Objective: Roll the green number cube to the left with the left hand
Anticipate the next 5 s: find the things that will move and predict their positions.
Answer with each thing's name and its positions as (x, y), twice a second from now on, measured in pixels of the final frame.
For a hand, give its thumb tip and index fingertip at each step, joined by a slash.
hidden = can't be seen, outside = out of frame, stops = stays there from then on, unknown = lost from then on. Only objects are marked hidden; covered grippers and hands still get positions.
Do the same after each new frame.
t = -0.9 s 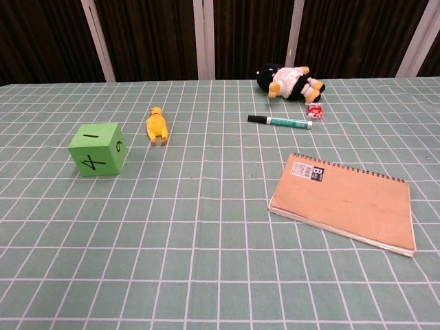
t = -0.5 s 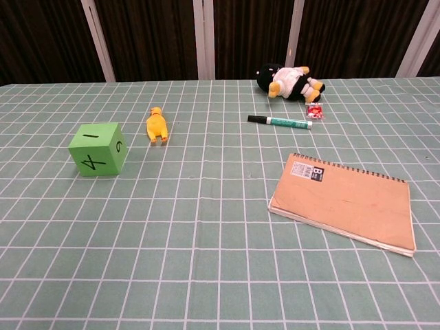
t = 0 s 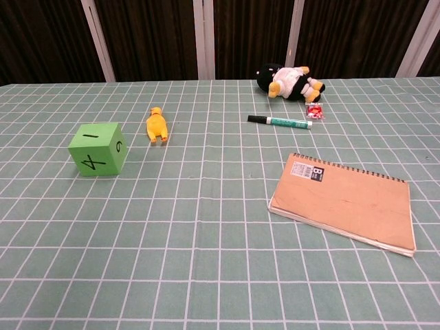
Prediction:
green number cube: (99, 149) (99, 149) (99, 149) (99, 149) (99, 149) (98, 148) (94, 150) (91, 152) (84, 153) (70, 155) (55, 161)
left robot hand: outside outside (1, 102)/(78, 85) (30, 121)/(113, 111) (43, 131)/(118, 122) (49, 139)/(122, 128) (53, 137)/(126, 126) (49, 138)/(122, 127) (29, 137)/(104, 129) (5, 136)/(81, 129) (0, 143)/(57, 134)

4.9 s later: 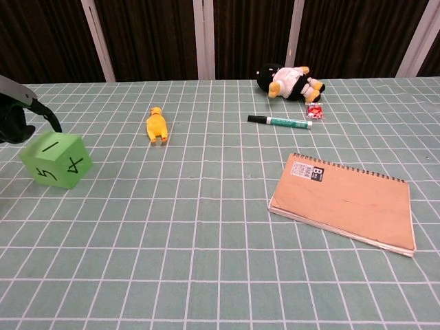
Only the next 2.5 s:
green number cube: (56, 160) (48, 164) (44, 171) (38, 177) (36, 185) (35, 190)
left robot hand: (0, 142)/(60, 133) (0, 147)/(46, 138) (0, 154)/(38, 146) (0, 168)/(21, 155) (0, 180)/(7, 169) outside

